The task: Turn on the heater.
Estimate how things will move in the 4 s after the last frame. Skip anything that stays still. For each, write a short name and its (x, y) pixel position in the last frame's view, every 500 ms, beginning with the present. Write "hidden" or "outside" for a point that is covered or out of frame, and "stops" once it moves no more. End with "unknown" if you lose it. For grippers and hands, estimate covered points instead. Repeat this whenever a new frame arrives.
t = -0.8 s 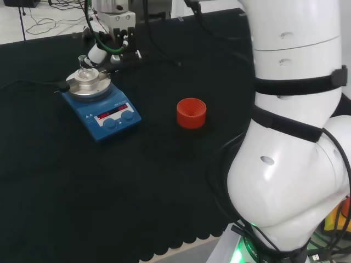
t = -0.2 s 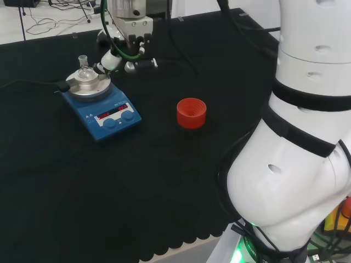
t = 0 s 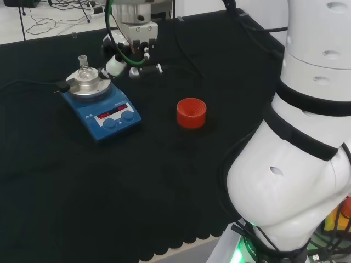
robot's hand: (104, 65) (124, 91) (129, 101) (130, 113) (128, 119) (127, 120) stops

